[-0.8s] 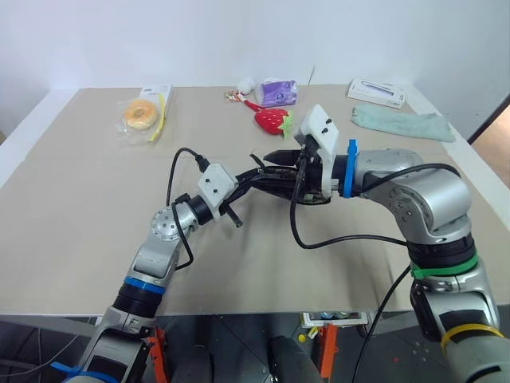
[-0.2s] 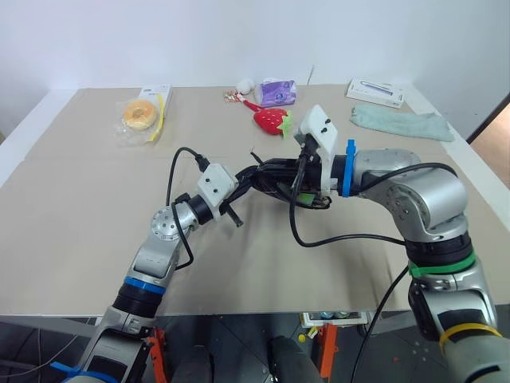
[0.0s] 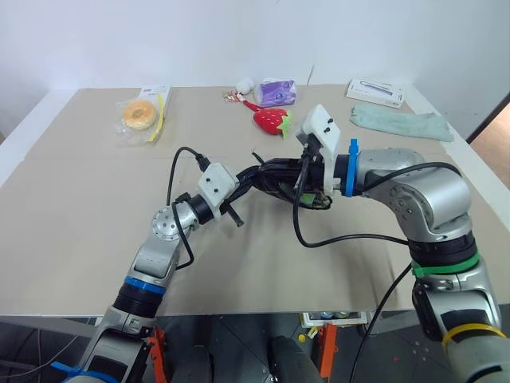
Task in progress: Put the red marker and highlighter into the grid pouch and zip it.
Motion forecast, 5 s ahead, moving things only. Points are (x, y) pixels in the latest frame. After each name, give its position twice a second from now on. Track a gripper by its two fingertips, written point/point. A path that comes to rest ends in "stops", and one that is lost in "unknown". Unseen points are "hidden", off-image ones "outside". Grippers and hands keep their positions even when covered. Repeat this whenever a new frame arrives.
black grid pouch: (287, 188) (287, 184) (287, 185) (288, 180) (289, 175) (289, 173) (289, 180) (290, 192) (285, 206) (276, 205) (267, 203)
left gripper: (251, 176)/(254, 180) (252, 176)/(255, 180) (251, 176)/(254, 180) (252, 176)/(255, 180) (252, 176)/(255, 180) (253, 176)/(256, 180) (257, 182)/(260, 186) (269, 196)/(272, 201) (276, 211)/(277, 217) (208, 181)/(221, 195) (139, 151)/(165, 173)
right gripper: (265, 162)/(263, 166) (269, 149)/(265, 170) (267, 160)/(265, 167) (296, 165)/(295, 169) (330, 165)/(328, 169) (341, 163)/(340, 167) (358, 153)/(344, 165) (380, 150)/(357, 164) (395, 149)/(366, 165) (400, 163)/(373, 179) (404, 177)/(379, 193)

